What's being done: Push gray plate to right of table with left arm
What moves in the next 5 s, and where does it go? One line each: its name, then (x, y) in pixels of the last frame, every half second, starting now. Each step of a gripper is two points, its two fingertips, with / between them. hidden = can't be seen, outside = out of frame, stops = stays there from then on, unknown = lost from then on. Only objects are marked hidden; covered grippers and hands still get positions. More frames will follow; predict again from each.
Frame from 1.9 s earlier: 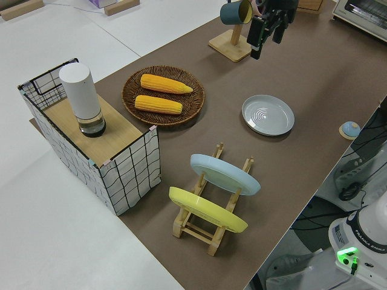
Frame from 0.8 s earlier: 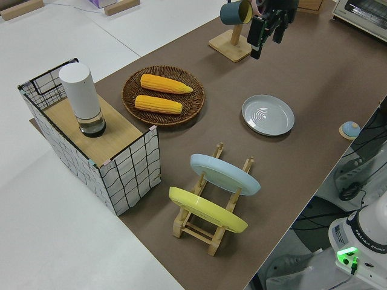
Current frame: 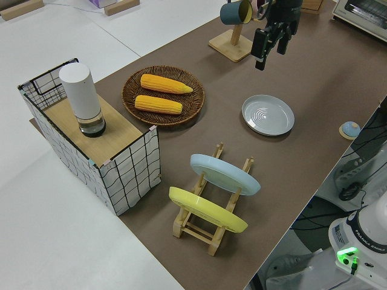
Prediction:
gray plate: (268, 115) (268, 115) (268, 115) (268, 115) (268, 115) (268, 115) (268, 115) (270, 114) (276, 113) (283, 107) (292, 98)
black robot gripper: (260, 68)/(281, 53) (263, 86)/(283, 71) (261, 104)/(279, 88) (258, 121)/(275, 105) (257, 130)/(273, 114) (255, 140)/(272, 123) (258, 137)/(267, 128) (262, 134)/(265, 130) (265, 131)/(268, 127) (271, 124)/(274, 121) (280, 114)/(284, 110)

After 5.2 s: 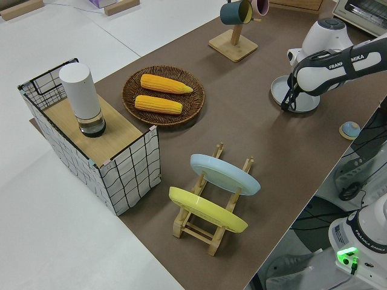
gray plate: (295, 94) (305, 86) (314, 79) (323, 71) (327, 65) stops
black robot gripper: (284, 110)/(288, 106) (295, 102)/(299, 98) (306, 94)/(309, 90) (316, 86)/(319, 83) (322, 80)/(325, 76) (321, 80)/(327, 73) (320, 80)/(329, 70) (317, 80)/(328, 67) (309, 78)/(321, 65) (301, 77)/(314, 63) (293, 74)/(306, 60)

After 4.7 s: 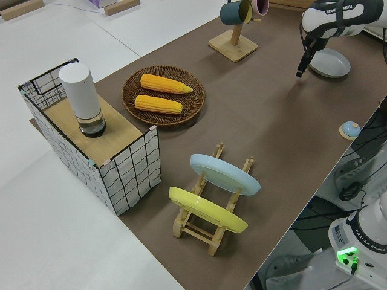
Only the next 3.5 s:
black robot gripper: (299, 76)/(311, 62) (290, 72)/(303, 59) (282, 69)/(294, 56) (273, 71)/(289, 57) (265, 72)/(283, 57) (258, 72)/(278, 57) (253, 70)/(274, 56) (248, 69)/(270, 54)

